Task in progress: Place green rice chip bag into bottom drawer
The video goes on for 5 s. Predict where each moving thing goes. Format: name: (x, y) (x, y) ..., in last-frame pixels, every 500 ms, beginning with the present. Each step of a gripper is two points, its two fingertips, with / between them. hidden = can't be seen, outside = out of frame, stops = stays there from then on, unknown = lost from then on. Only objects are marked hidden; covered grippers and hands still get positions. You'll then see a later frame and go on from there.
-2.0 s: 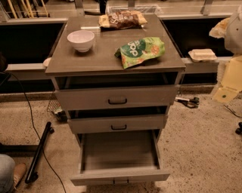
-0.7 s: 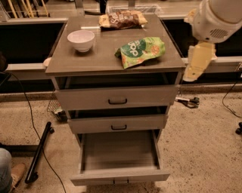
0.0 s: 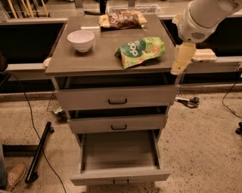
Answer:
robot gripper: (175, 74)/(173, 69) (173, 71)/(171, 66) (167, 64)/(165, 59) (157, 62)/(155, 55) (150, 61)/(147, 52) (145, 62)/(143, 51) (143, 61)/(141, 49) (142, 61)/(140, 49) (142, 61)/(141, 51) (144, 57)/(143, 51) (149, 50)/(147, 47)

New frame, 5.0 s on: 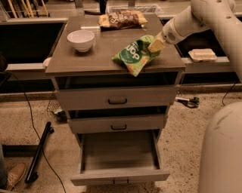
green rice chip bag: (137, 54) (140, 56) (141, 60) (141, 64) (139, 70) (130, 88) (124, 101) (123, 110) (122, 124) (122, 135) (121, 139)
robot gripper: (149, 50)/(147, 47) (153, 49)/(151, 46) (154, 52)/(153, 49) (155, 56)/(153, 53) (154, 63)/(153, 61) (145, 83)/(144, 80) (139, 96)/(138, 93) (138, 105)/(137, 103) (137, 120)/(137, 117) (136, 131)/(136, 128) (135, 135)/(135, 132)

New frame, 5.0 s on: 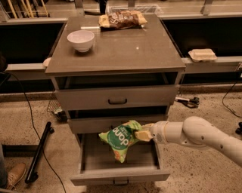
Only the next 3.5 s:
green rice chip bag: (121, 139) (123, 145) (124, 150) (124, 152) (123, 154) stops
robot gripper: (135, 135)/(135, 132) (135, 142)/(135, 139) (136, 148)/(136, 146) (134, 150)/(134, 147) (133, 152)/(133, 149) (132, 153)/(132, 150) stops

